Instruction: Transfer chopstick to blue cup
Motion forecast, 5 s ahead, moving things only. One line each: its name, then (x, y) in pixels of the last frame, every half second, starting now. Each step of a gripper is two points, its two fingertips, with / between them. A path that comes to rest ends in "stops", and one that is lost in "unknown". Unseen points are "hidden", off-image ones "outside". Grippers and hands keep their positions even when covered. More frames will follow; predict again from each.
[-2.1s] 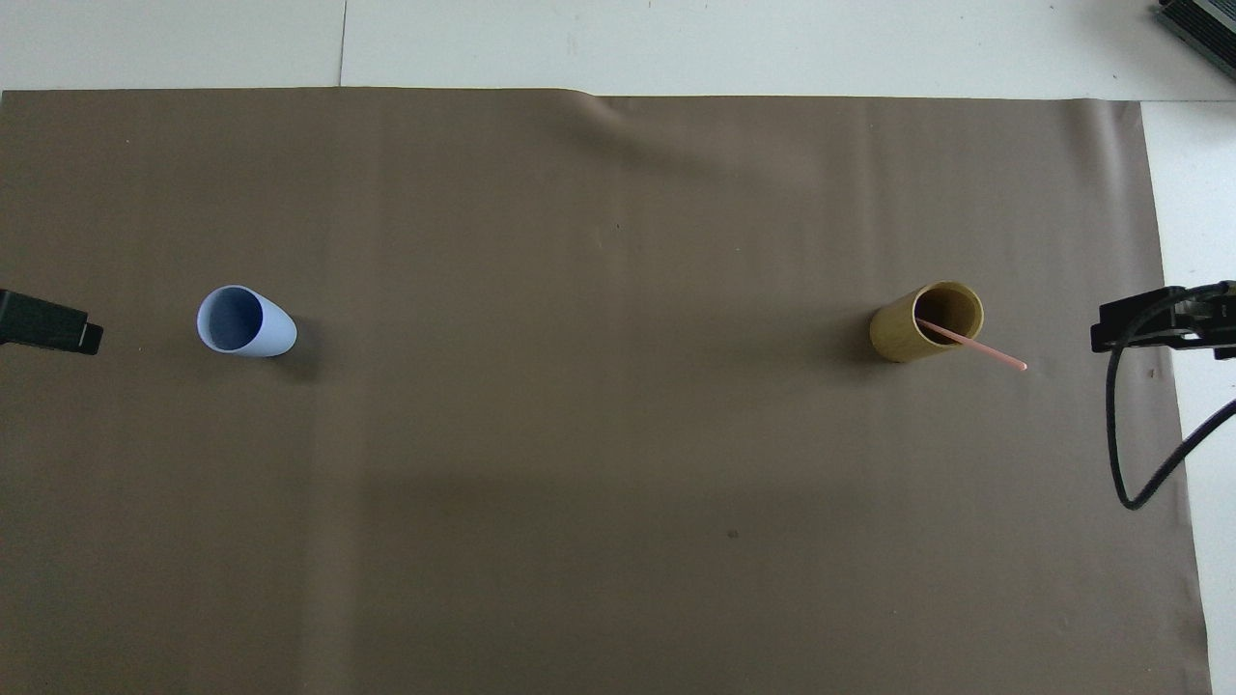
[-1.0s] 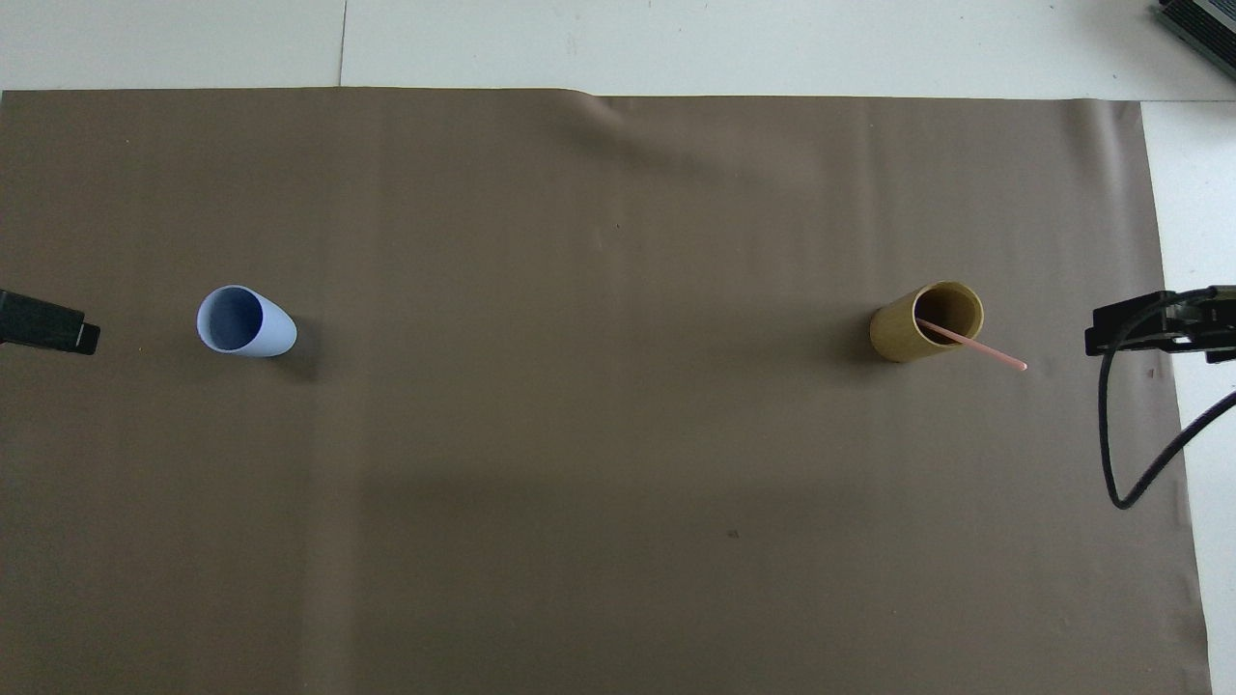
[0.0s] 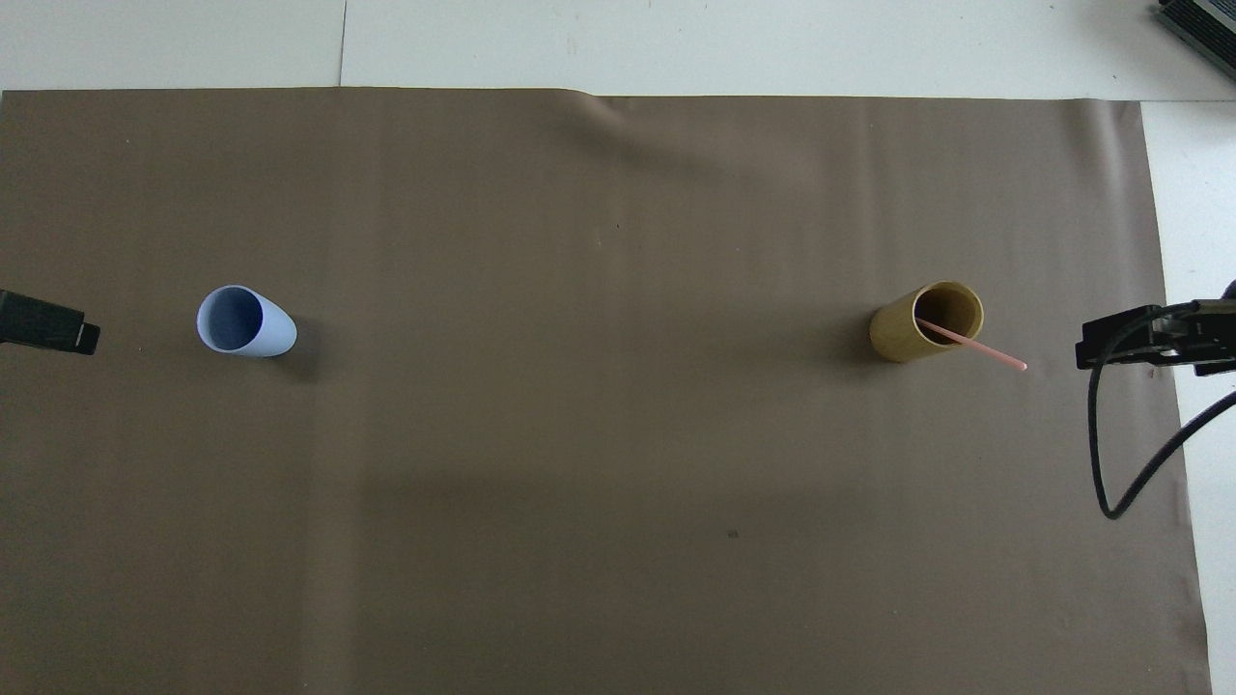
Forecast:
blue cup: (245, 322) (245, 322) (245, 322) (245, 322) (245, 322) (245, 322) (245, 322) (245, 319) (252, 312) (395, 344) (550, 387)
robot's left gripper: (80, 338)/outside (80, 338)/outside (131, 313)/(26, 299) (177, 314)/(86, 306) (210, 310)/(130, 306) (233, 317)/(158, 315) (242, 322)/(178, 320) (220, 322)/(212, 321) (211, 308)/(207, 307) (351, 320)/(347, 320) (540, 396)/(536, 396)
robot's right gripper: (1198, 363)/(1086, 356) (1198, 356)/(1087, 349) (1146, 349)/(1049, 365) (1063, 310)/(987, 345) (1028, 316)/(964, 359) (1025, 331)/(963, 373) (1009, 336)/(964, 368) (1004, 341)/(971, 364) (999, 344)/(975, 362) (996, 349)/(983, 358) (993, 352)/(988, 356)

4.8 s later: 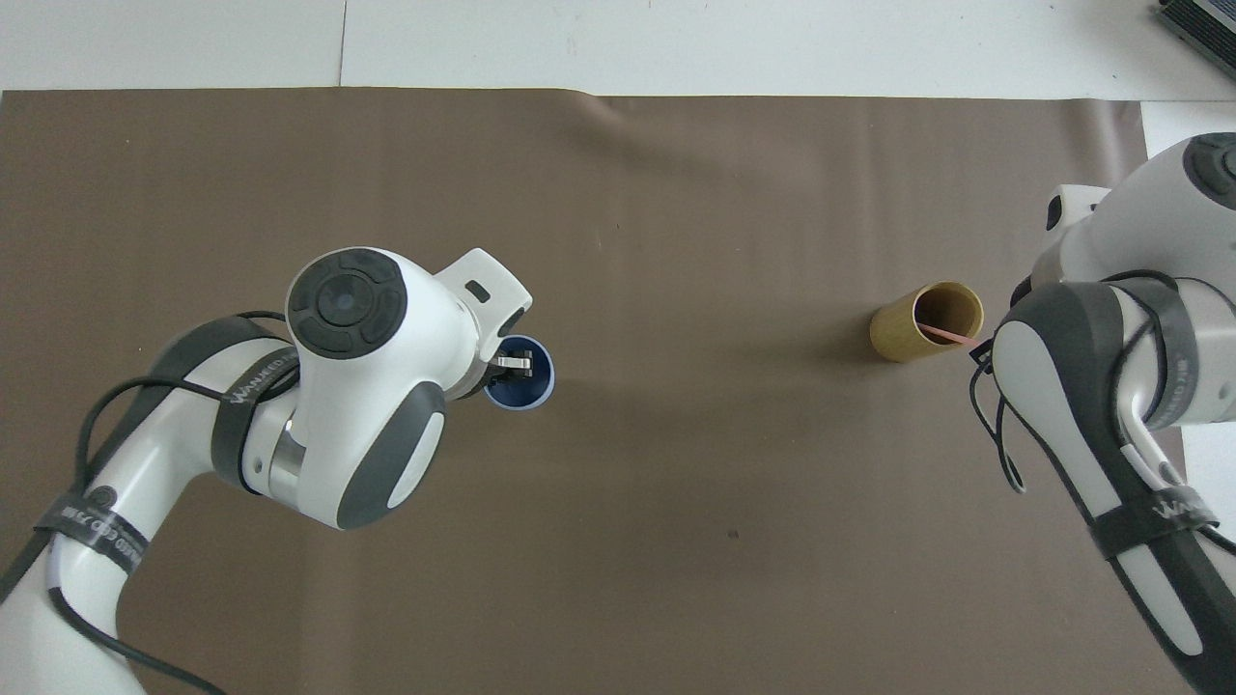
blue cup: (518, 373) (614, 415) (608, 415) (608, 415) (608, 415) (608, 415) hidden hidden hidden hidden hidden
pink chopstick: (964, 340) (968, 338) (997, 344) (1043, 364) (1014, 386) (854, 424) hidden hidden hidden hidden hidden
robot's left gripper: (490, 374)/(486, 374) (582, 413)/(578, 414) (606, 409)/(563, 411) (552, 354)/(470, 359) (295, 340)/(195, 332) (163, 315)/(53, 306) (125, 306)/(13, 298) (114, 317)/outside stops
robot's right gripper: (993, 352)/(988, 356) (1002, 351)/(996, 355) (1058, 363)/(1051, 367) (1162, 392)/(1154, 397) (1078, 410)/(1070, 415) (910, 434)/(901, 438) (682, 509)/(673, 512) (635, 495)/(627, 497) (633, 477)/(624, 479) (644, 472)/(626, 477) (678, 459)/(593, 485)

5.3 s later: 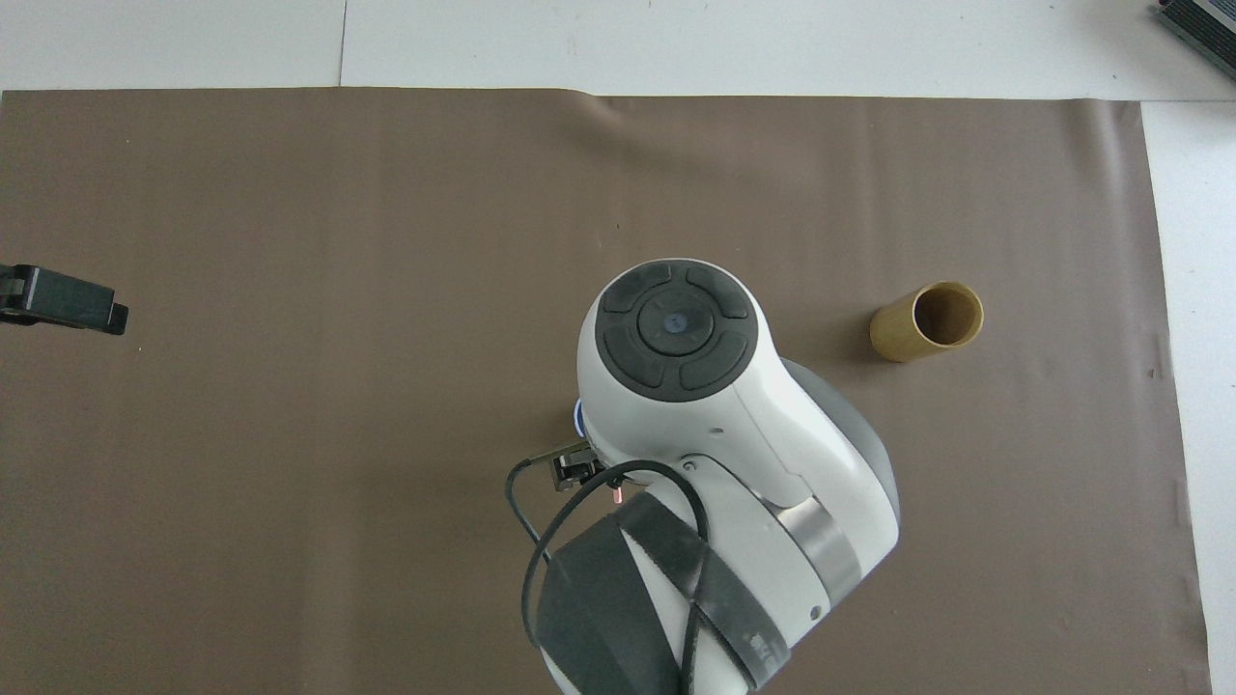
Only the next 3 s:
robot's right gripper: (685, 447)/(595, 473) (818, 373)/(717, 382) (930, 306)/(819, 308) (1075, 273)/(950, 259) outside/(1117, 296) outside/(1134, 342) outside/(1122, 335)

